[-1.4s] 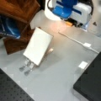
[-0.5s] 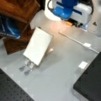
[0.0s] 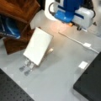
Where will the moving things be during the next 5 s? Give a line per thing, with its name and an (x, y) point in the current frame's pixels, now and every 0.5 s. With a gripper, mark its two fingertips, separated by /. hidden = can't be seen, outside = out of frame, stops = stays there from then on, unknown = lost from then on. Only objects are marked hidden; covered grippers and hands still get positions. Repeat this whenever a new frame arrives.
gripper: (65, 23)/(78, 29) (67, 26)/(80, 33) (70, 32)/(84, 39) (71, 38)/(85, 44) (69, 44)/(83, 50) (71, 49)/(85, 55) (71, 54)/(84, 60) (71, 58)/(84, 64) (72, 59)/(85, 64) (74, 59)/(86, 61) (76, 60)/(87, 61)

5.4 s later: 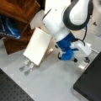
black jewelry box lid: (94, 79) (94, 79) (94, 79) (94, 79) (94, 79) (94, 79) (94, 79) (94, 79) (94, 78) (94, 78) (95, 77)
gripper: (78, 62)/(88, 62) (78, 65)/(88, 65) (78, 67)/(87, 66) (80, 67)/(89, 66) (81, 66)/(90, 65) (81, 67)/(89, 66) (81, 68)/(88, 67) (83, 68)/(86, 67) (85, 68)/(85, 68) (86, 65)/(86, 65) (89, 62)/(90, 62)

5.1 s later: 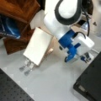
black jewelry box lid: (95, 77) (97, 76) (99, 79) hidden hidden hidden hidden hidden hidden hidden hidden
gripper: (90, 62)/(90, 61) (96, 59)/(97, 59) outside outside outside outside outside outside outside outside outside

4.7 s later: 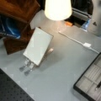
gripper: outside outside outside outside outside (95, 40)/outside (83, 33)/(96, 29) (79, 30)/(92, 27) (77, 28)/(91, 28) (84, 19)/(98, 21) (91, 13)/outside

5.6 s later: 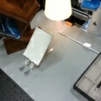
gripper: (90, 12)/outside (87, 15)/(99, 19) (86, 15)/(99, 19) (87, 16)/(99, 20) (89, 17)/outside (89, 17)/outside (91, 18)/(99, 22) (95, 20)/(97, 21) (96, 22)/(97, 22) (95, 25)/(95, 25) (95, 31)/(95, 32)

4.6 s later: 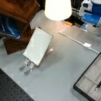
gripper: (95, 27)/(95, 27) (94, 32)/(94, 32) (93, 36)/(93, 36) (91, 41)/(91, 41) (92, 44)/(92, 44) (92, 45)/(92, 45) (91, 46)/(91, 46) (91, 46)/(91, 46) (92, 43)/(92, 43) (90, 40)/(90, 40) (90, 35)/(90, 35)

